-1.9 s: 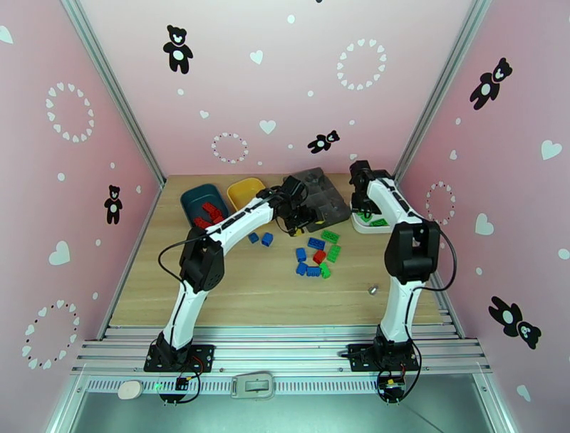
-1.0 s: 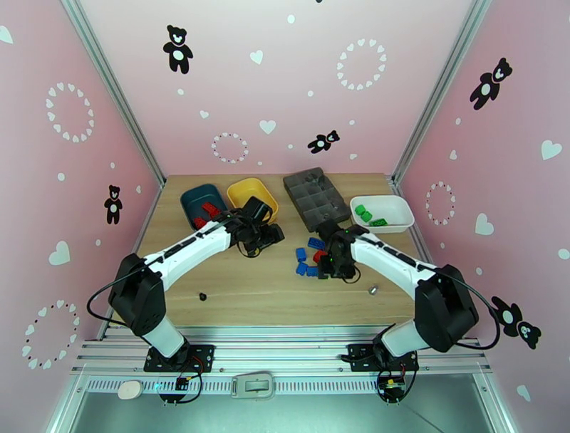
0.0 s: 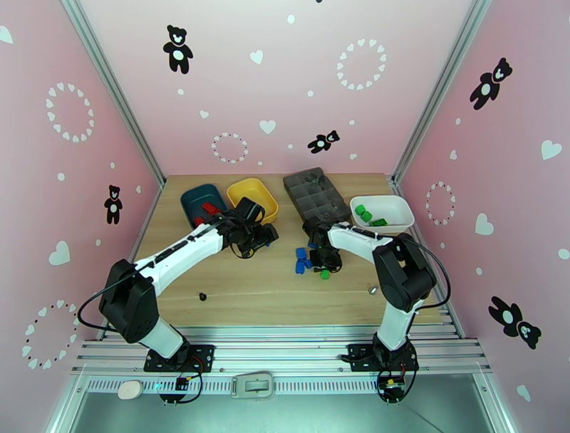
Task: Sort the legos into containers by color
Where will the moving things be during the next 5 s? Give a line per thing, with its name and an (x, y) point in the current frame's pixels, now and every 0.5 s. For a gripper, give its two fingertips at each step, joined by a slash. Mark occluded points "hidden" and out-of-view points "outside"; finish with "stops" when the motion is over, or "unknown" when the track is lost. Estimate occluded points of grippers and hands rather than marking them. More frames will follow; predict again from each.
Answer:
green lego brick: (325, 272) (348, 248) (363, 226) (367, 216) (369, 216) hidden hidden hidden (368, 214) hidden (369, 217)
long green lego brick: hidden hidden (333, 253) (333, 253) (333, 253) (333, 253) (333, 253) (336, 254) (349, 246) (370, 228) (378, 220)
left gripper: (253, 251)/(273, 239) (295, 239)/(316, 227) (318, 233)/(340, 220) (313, 235)/(336, 220) (303, 237)/(327, 222) (283, 244)/(306, 230) (267, 253)/(290, 239) (273, 249)/(296, 235) (295, 243)/(317, 230) (325, 236)/(347, 222) (319, 237)/(340, 222)
right gripper: (319, 271)/(330, 271) (342, 246)/(353, 247) (357, 225)/(369, 225) (360, 213)/(374, 214) (353, 219)/(369, 221) (336, 235)/(353, 239) (327, 249)/(344, 253) (330, 251)/(343, 254) (343, 243)/(354, 246) (364, 224)/(376, 228) (364, 220)/(377, 225)

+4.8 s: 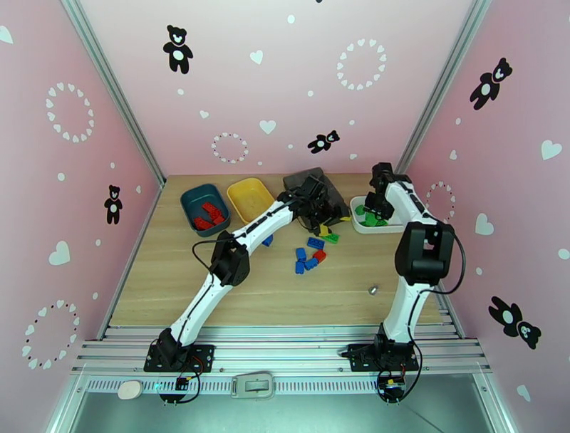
red lego brick: (320, 256) (320, 256) (320, 256) (320, 256) (320, 256) hidden hidden hidden hidden (219, 211) (208, 208)
left gripper: (329, 234)/(350, 218) (304, 242)/(326, 228) (280, 250)/(301, 237) (273, 254)/(294, 243) (291, 251)/(312, 243) (303, 252)/(320, 246) (310, 256)/(323, 251) (314, 255)/(324, 251) (291, 233)/(301, 230) (213, 213)/(224, 209) (204, 216)/(222, 210)
right gripper: (371, 216)/(384, 220) (352, 228)/(366, 233) (333, 240)/(348, 246) (323, 248)/(339, 255) (326, 250)/(342, 257) (332, 254)/(348, 262) (342, 259)/(358, 267) (347, 262)/(363, 271) (331, 255)/(346, 262) (305, 248)/(321, 252) (306, 253)/(322, 258)

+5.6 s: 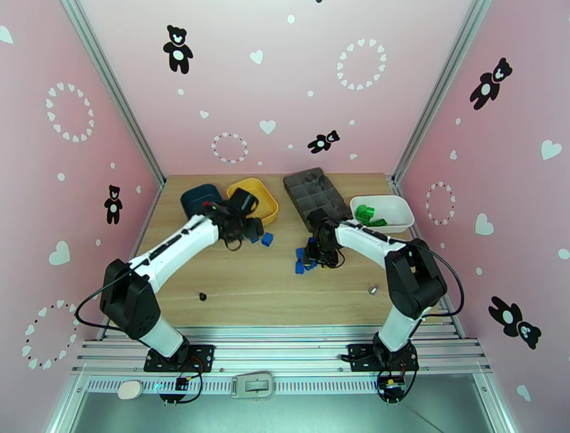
blue lego brick: (311, 264) (309, 262) (310, 262) (302, 250) (283, 229) (255, 212) stops
blue lego brick: (301, 254) hidden (300, 252) (300, 252) (300, 252) (300, 252) (300, 252) (300, 252) (297, 250) (288, 243) (270, 227)
left gripper: (240, 243)/(258, 236) (237, 250)/(257, 241) (235, 249)/(255, 239) (236, 244)/(253, 232) (235, 238)/(250, 221) (228, 234)/(243, 216) (232, 247)/(250, 232) (243, 261)/(262, 248) (242, 259)/(261, 245) (238, 251)/(257, 236) (232, 241)/(250, 225)
right gripper: (306, 261)/(322, 266) (302, 261)/(315, 264) (303, 259)/(315, 262) (296, 247)/(307, 250) (279, 223)/(290, 229) (256, 200)/(269, 208) (276, 224)/(291, 229) (293, 249)/(308, 251) (290, 249)/(304, 250) (283, 240)/(295, 243) (267, 221)/(278, 226)

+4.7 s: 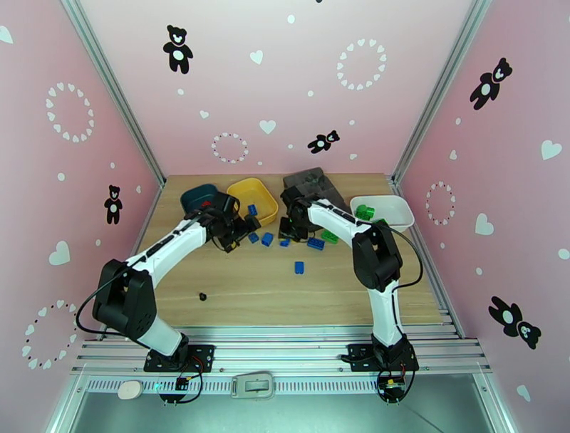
blue lego brick: (285, 241) (260, 218) (246, 209) hidden hidden hidden hidden hidden (243, 208) stops
blue lego brick: (267, 239) (267, 239) (267, 239) (267, 239) (267, 239) (268, 239) (269, 236) (266, 216) (245, 190) (249, 192) (254, 193)
left gripper: (236, 248)/(255, 232) (230, 237)/(247, 220) (233, 239)/(252, 225) (247, 242)/(267, 234) (257, 241)/(275, 239) (261, 241)/(275, 241) (263, 237)/(274, 237) (261, 217)/(272, 217) (238, 196)/(250, 193) (232, 220)/(247, 214) (227, 245)/(245, 235)
right gripper: (281, 237)/(291, 240) (258, 210)/(270, 217) (262, 208)/(276, 215) (291, 239)/(307, 244) (306, 259)/(323, 263) (308, 260)/(325, 265) (308, 260)/(325, 264) (305, 258)/(322, 263) (301, 256)/(318, 260) (298, 261)/(314, 263) (296, 265)/(309, 266)

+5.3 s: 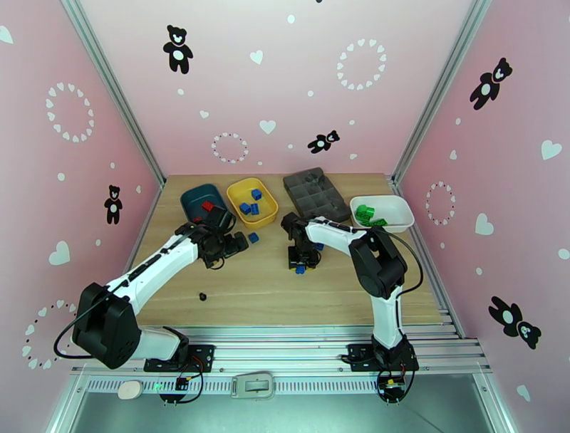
blue lego brick: (300, 268) (284, 244) (268, 220) (257, 219) (257, 219) hidden hidden hidden hidden (257, 219) (257, 219)
small blue lego brick: (254, 238) (254, 238) (254, 238) (254, 238) (254, 238) (254, 238) (254, 239) (257, 239) (257, 221) (254, 203) (258, 215)
left gripper: (224, 260)/(243, 248) (226, 248)/(244, 232) (228, 236)/(244, 216) (225, 235)/(241, 217) (238, 240)/(257, 230) (246, 240)/(263, 235) (247, 241)/(261, 237) (252, 241)/(261, 237) (253, 223)/(262, 220) (245, 207)/(256, 202) (238, 227)/(255, 216)
right gripper: (294, 268)/(306, 268) (279, 243)/(290, 245) (264, 217)/(274, 222) (259, 201)/(273, 210) (282, 219)/(298, 226) (301, 241)/(317, 245) (304, 244)/(320, 248) (304, 245)/(320, 248) (306, 246)/(322, 250) (307, 248)/(323, 251) (308, 251)/(325, 253)

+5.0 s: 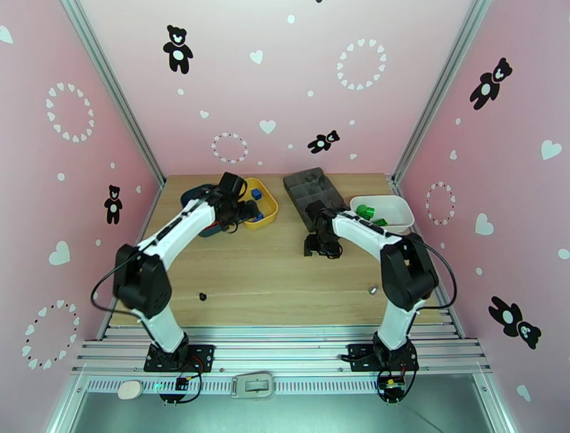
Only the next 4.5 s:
long blue lego brick: hidden (316, 243) (316, 243) (313, 243) (298, 236) (277, 217) (262, 202) stops
left gripper: (238, 227)/(255, 216) (233, 251)/(252, 241) (233, 251)/(253, 239) (233, 250)/(253, 239) (235, 244)/(253, 230) (238, 233)/(254, 214) (240, 228)/(257, 209) (253, 235)/(271, 217) (254, 238)/(274, 220) (254, 239)/(273, 221)
right gripper: (308, 251)/(325, 253) (305, 248)/(324, 248) (307, 242)/(323, 243) (306, 240)/(319, 241) (293, 233)/(304, 235) (275, 216)/(287, 219) (272, 204)/(285, 211) (313, 219)/(328, 226) (323, 227)/(338, 233) (322, 231)/(336, 237)

